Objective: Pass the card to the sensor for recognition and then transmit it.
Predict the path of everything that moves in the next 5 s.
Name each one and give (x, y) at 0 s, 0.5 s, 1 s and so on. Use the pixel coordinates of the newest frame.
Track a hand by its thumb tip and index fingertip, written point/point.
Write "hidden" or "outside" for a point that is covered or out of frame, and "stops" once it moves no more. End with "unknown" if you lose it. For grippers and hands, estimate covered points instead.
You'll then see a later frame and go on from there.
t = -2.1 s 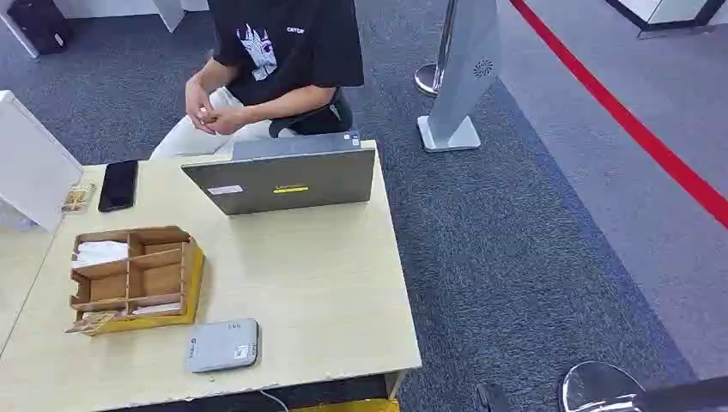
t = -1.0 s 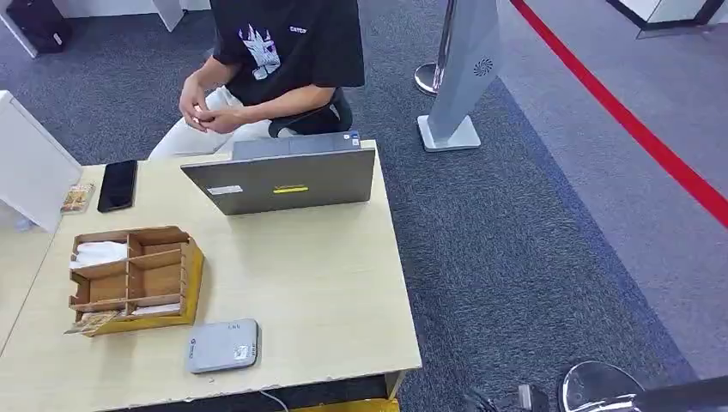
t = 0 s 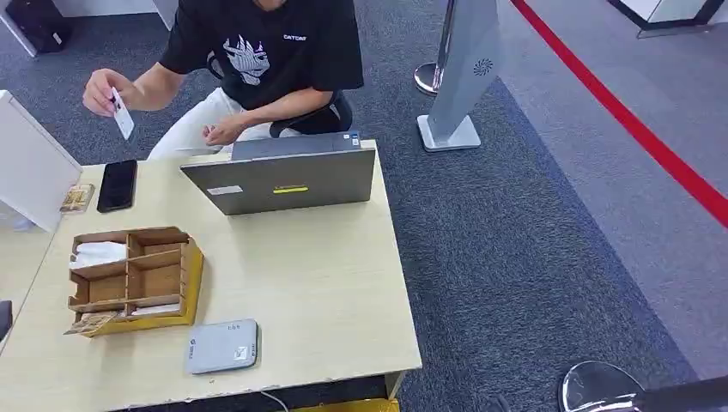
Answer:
white ID card: (122, 113) (62, 169) (25, 190) (42, 233) (62, 278) (91, 312) (138, 327) (185, 341) (171, 315) (134, 274) (97, 233)
tan printed card: (76, 198) (76, 198) (76, 198) (75, 199) (75, 200) (82, 212) (105, 249) (129, 285) (136, 301) (136, 309) (136, 317)
human hand on the left: (115, 90)/(114, 109) (64, 148)/(55, 165) (39, 172)/(25, 174) (52, 184)/(37, 186) (67, 197)/(52, 199) (82, 215)/(70, 218) (98, 244)/(91, 251) (113, 273)/(113, 284) (112, 264)/(121, 274) (106, 240)/(125, 248) (99, 216)/(128, 222)
left robot hand: (7, 304)/(0, 285) (44, 247)/(0, 220) (16, 210)/(2, 195) (33, 247)/(28, 231) (54, 289)/(56, 271) (84, 322)/(90, 302) (132, 336)/(139, 318) (181, 349)/(187, 334) (166, 324)/(172, 307) (129, 284)/(135, 265) (91, 245)/(97, 222)
right robot hand: (498, 410)/(500, 397) (489, 404)/(490, 385) (475, 401)/(478, 372) (481, 403)/(485, 377) (489, 405)/(492, 384) (491, 406)/(495, 386) (485, 403)/(491, 382) (478, 401)/(486, 377) (472, 400)/(482, 376) (466, 399)/(478, 376) (460, 398)/(475, 376)

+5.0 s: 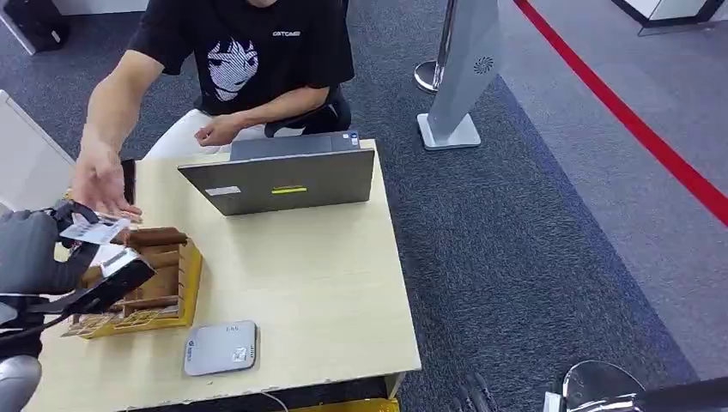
white ID card: (94, 230) (68, 208) (85, 186) (73, 200) stops
tan printed card: (136, 318) (136, 318) (136, 318) (136, 318) (136, 318) (136, 318) (136, 318) (136, 318) (136, 318) (138, 315) (100, 244)
human hand on the left: (99, 214)/(129, 221) (65, 185)/(66, 197) (79, 170)/(78, 181) (91, 184)/(76, 190) (90, 193)/(71, 193) (89, 192)/(75, 193) (85, 188)/(75, 193) (85, 188)/(76, 193) (84, 188)/(76, 193) (84, 188)/(76, 193) (70, 181)/(68, 192)
human hand on the right: (198, 133)/(199, 141) (198, 133)/(200, 141) (196, 131)/(198, 140) (190, 127)/(192, 136) (183, 124)/(186, 133) stops
left robot hand: (89, 242)/(94, 220) (58, 249)/(48, 219) (80, 290)/(54, 238) (103, 346)/(89, 272) (113, 364)/(113, 291) (92, 351)/(93, 278) (106, 341)/(107, 270) (120, 340)/(123, 270) (135, 338)/(140, 270) (139, 320)/(144, 306) (99, 252)/(101, 239)

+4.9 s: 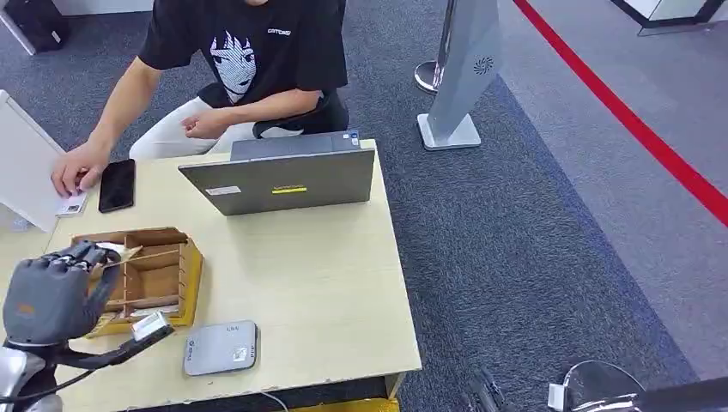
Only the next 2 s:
tan printed card: (115, 261) (40, 178) (30, 178) (97, 180) (164, 183)
human hand on the left: (83, 186)/(72, 192) (19, 163)/(55, 191) (25, 171)/(32, 180) outside outside
human hand on the right: (184, 123)/(187, 132) (184, 122)/(187, 132) (188, 122)/(190, 133) (204, 124)/(206, 135) (220, 126)/(221, 137)
left robot hand: (115, 267)/(117, 255) (34, 189)/(36, 174) (20, 190)/(24, 178) outside outside

